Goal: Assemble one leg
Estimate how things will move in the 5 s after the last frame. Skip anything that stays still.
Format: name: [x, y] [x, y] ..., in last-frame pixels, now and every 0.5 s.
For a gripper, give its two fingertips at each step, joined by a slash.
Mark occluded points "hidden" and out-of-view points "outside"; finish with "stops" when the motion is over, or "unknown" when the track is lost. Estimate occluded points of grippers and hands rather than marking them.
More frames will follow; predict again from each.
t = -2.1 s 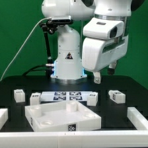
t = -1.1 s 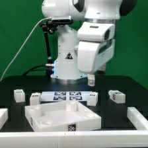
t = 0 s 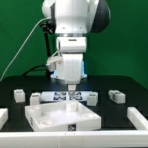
white square tabletop: [62, 117] [62, 117] [62, 117] [62, 117] [59, 118] [65, 118] [78, 117] [91, 117] [98, 119] [106, 120] [105, 120]
gripper: [73, 94]/[72, 88] [66, 98]/[64, 92] [59, 103]/[54, 97] [59, 113]/[54, 105] [58, 110]/[56, 107] [57, 109]/[56, 108] [67, 109]/[67, 108] [88, 109]/[87, 108] [94, 110]/[94, 109] [105, 112]/[104, 111] [106, 115]/[103, 109]

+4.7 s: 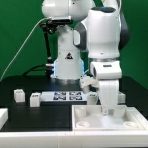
gripper: [105, 112]/[104, 111] [106, 115]/[103, 109] [106, 115]/[103, 107] [108, 92]/[106, 87] [105, 92]/[108, 87] [109, 90]/[125, 87] [112, 90]/[131, 88] [111, 90]/[129, 87] [111, 94]/[128, 92] [110, 96]/[127, 94] [110, 97]/[126, 96]

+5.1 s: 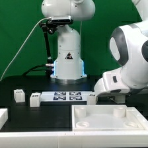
white table leg with tags: [117, 97] [119, 94] [120, 82] [120, 75] [120, 80] [120, 85] [120, 89] [130, 97] [136, 105] [132, 109] [131, 110]
gripper: [110, 97]/[127, 96] [115, 97]/[122, 96] [116, 83]/[123, 82] [116, 76]/[124, 74] [119, 78]/[127, 76] [114, 84]/[123, 82] [114, 89]/[124, 88] [130, 96]/[140, 94] [131, 104]/[141, 102] [125, 108]/[135, 106] [125, 111]/[135, 110]

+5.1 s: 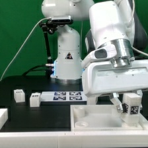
gripper: [125, 111]/[135, 110] [118, 112]/[141, 109] [118, 107]/[141, 103] [120, 111]/[143, 106] [116, 110]/[140, 103] [120, 109]/[132, 105] [126, 109]/[138, 106] [126, 108]/[138, 109] [125, 107]/[136, 110] [120, 106]/[147, 110] [122, 109]/outside

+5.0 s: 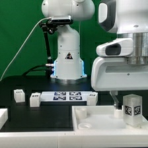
gripper: [122, 109]/outside [121, 110]/[145, 107] [127, 109]/[140, 109] [128, 108]/[138, 111] [127, 108]/[140, 112] [121, 108]/outside [123, 109]/outside [125, 110]/[145, 107] [128, 109]/[141, 109] [128, 108]/[139, 111] [123, 107]/[144, 112]

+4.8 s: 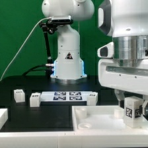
gripper: [126, 108]/[141, 112] [121, 108]/outside [120, 109]/outside [121, 109]/[143, 106] [127, 108]/[139, 107] [127, 108]/[140, 110] [128, 107]/[138, 110] [121, 106]/[146, 111] [119, 108]/outside [124, 109]/outside [127, 109]/[141, 107]

